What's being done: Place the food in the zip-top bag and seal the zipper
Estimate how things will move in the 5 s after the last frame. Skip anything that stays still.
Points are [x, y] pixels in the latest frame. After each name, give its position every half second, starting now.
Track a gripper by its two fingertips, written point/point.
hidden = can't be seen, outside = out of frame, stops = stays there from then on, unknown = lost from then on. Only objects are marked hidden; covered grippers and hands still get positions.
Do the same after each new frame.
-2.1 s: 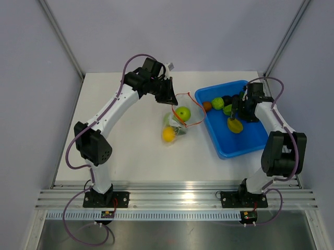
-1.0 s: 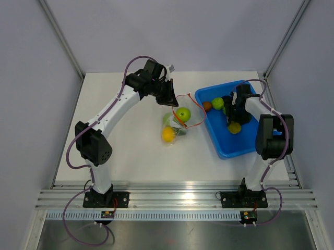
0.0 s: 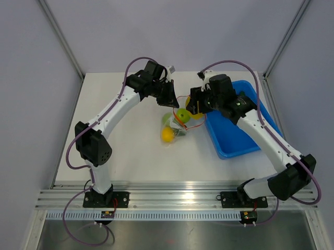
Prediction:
yellow starfruit: [194, 107] [172, 129] [170, 130] stops
green starfruit: hidden hidden [229, 110] [229, 110] [230, 110] [234, 111] [211, 103] [192, 125] stops
dark green cucumber: [244, 106] [244, 106] hidden [244, 106] [244, 106] [244, 106] hidden [244, 110] hidden [244, 113] [241, 112]
robot's right gripper: [188, 108]/[199, 105] [190, 101]/[209, 100] [229, 108]/[243, 118] [231, 104]/[242, 115] [229, 107]/[237, 115] [234, 108]/[239, 113] [211, 101]/[217, 104] [183, 113]/[198, 115] [231, 100]/[247, 105] [234, 116]/[250, 118] [238, 118]/[245, 119]

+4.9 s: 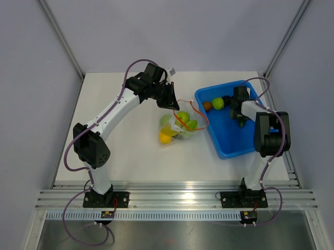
green starfruit: [190, 126] [190, 126] [189, 127] [188, 128] [185, 131] stops
dark green cucumber: [242, 113] [237, 101] [223, 98] [193, 110] [188, 115] [184, 120] [183, 124] stops
robot's right gripper: [236, 118]/[248, 119] [238, 108]/[246, 111] [204, 106]/[211, 106] [187, 117]/[194, 117] [184, 122]/[191, 121] [177, 132]/[184, 130] [181, 117]/[191, 114] [220, 106]/[235, 111] [214, 103]/[228, 108] [212, 101]/[225, 107] [215, 104]/[225, 108]

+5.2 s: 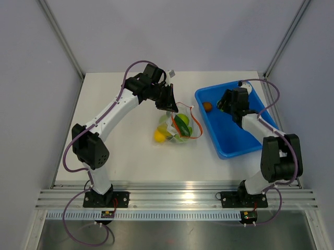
green starfruit: [184, 133] [184, 133] [184, 134] [185, 135] [186, 133] [184, 132] [178, 133] [177, 133] [175, 134] [173, 136] [170, 138]
dark green cucumber: [182, 126] [182, 126] [182, 126] [182, 127] [183, 126] [181, 125] [175, 120] [174, 119] hidden hidden [174, 122]
bumpy round green fruit: [222, 105] [218, 110] [191, 122] [180, 124] [179, 125] [177, 126] [168, 127] [169, 128] [167, 126] [165, 127] [163, 130]
green apple: [182, 120] [182, 120] [181, 120] [182, 121] [182, 121] [181, 120] [182, 120] [182, 120] hidden [184, 124] [184, 128]
robot's left gripper: [177, 111]/[177, 111] [178, 111]/[178, 111] [178, 111]/[178, 111] [177, 110]/[177, 110] [177, 110]/[177, 110] [176, 111]/[176, 111] [167, 95]/[176, 96] [176, 119]/[184, 123] [181, 126]/[187, 130] [185, 129]/[185, 129] [175, 132]/[175, 132]
robot's right gripper: [219, 104]/[230, 108] [219, 109]/[230, 111] [184, 128]/[195, 127] [176, 122]/[191, 119] [193, 118]/[207, 118] [194, 123]/[194, 123] [188, 119]/[188, 119] [187, 119]/[187, 119] [187, 118]/[187, 118] [184, 118]/[188, 121] [195, 113]/[207, 111]

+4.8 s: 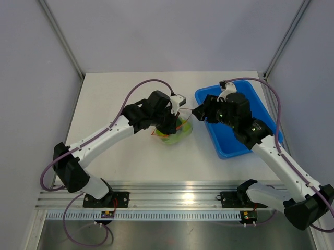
green apple: [184, 127] [183, 131] [182, 132] [181, 133] [182, 133] [186, 133] stops
robot's left gripper: [176, 132]/[176, 132] [169, 133]/[169, 133] [168, 134]/[168, 134] [167, 134]/[167, 134] [171, 123]/[180, 131] [183, 128]/[183, 128] [185, 126]/[185, 126] [187, 127]/[187, 127] [187, 127]/[187, 127] [186, 128]/[186, 128] [185, 130]/[185, 130]
robot's right gripper: [193, 111]/[203, 112] [192, 126]/[201, 118] [187, 124]/[192, 117] [188, 120]/[188, 120] [190, 118]/[190, 118] [191, 118]/[191, 118] [195, 121]/[201, 113] [191, 124]/[195, 116] [189, 124]/[192, 117] [190, 121]/[193, 113] [193, 124]/[195, 114]

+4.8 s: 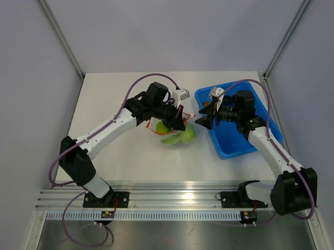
robot's left gripper: [185, 129]/[185, 129] [185, 131]/[185, 131] [185, 131]/[185, 131] [185, 131]/[185, 131] [174, 116]/[182, 123] [188, 115]/[192, 121] [192, 115]/[193, 122] [195, 117]/[196, 121] [194, 115]/[196, 122] [189, 114]/[191, 121] [191, 118]/[192, 123]
robot's right gripper: [195, 121]/[199, 112] [192, 125]/[193, 116] [189, 126]/[189, 118] [188, 122]/[188, 122] stops

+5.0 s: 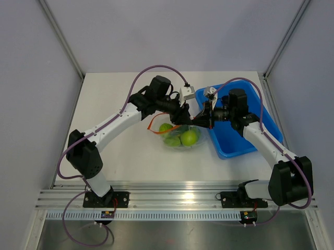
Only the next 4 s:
clear zip-top bag with orange zipper: [178, 131] [178, 132] [178, 132] [175, 128] [172, 124] [171, 122] [169, 108] [158, 105] [151, 112]
yellow starfruit: hidden hidden hidden hidden [169, 125] [169, 122] [167, 109] [157, 102] [149, 105]
green starfruit: [173, 141] [173, 141] [173, 141] [169, 137] [165, 134] [164, 131] [164, 117] [151, 112] [141, 118]
dark green cucumber: [179, 129] [179, 129] [179, 129] [175, 123] [172, 118] [171, 115] [170, 102] [159, 100] [151, 107]
bumpy round green fruit: [166, 130] [166, 130] [166, 130] [162, 126] [158, 122] [157, 119] [156, 106] [158, 104] [160, 113]
green apple: [189, 137] [189, 137] [189, 137] [186, 133] [182, 129] [182, 126] [181, 113] [173, 102] [167, 103]
yellow-orange citrus fruit: hidden hidden hidden hidden [169, 125] [169, 123] [168, 109] [157, 101] [149, 104]
dark green avocado: [178, 143] [178, 143] [178, 143] [174, 142] [170, 140] [169, 137] [168, 124] [159, 115] [151, 117]
robot's left gripper: [191, 118]/[192, 123] [193, 117]/[194, 122] [192, 119]/[192, 120] [177, 116]/[177, 117] [151, 114]/[152, 115] [141, 114]/[142, 115] [141, 105]/[142, 105] [135, 84]/[142, 88] [110, 83]/[128, 86]
robot's right gripper: [190, 123]/[190, 123] [190, 123]/[190, 123] [190, 122]/[190, 122] [193, 112]/[193, 112] [195, 108]/[195, 108] [196, 106]/[196, 106] [192, 96]/[192, 96] [178, 95]/[184, 92] [188, 98]/[204, 93]

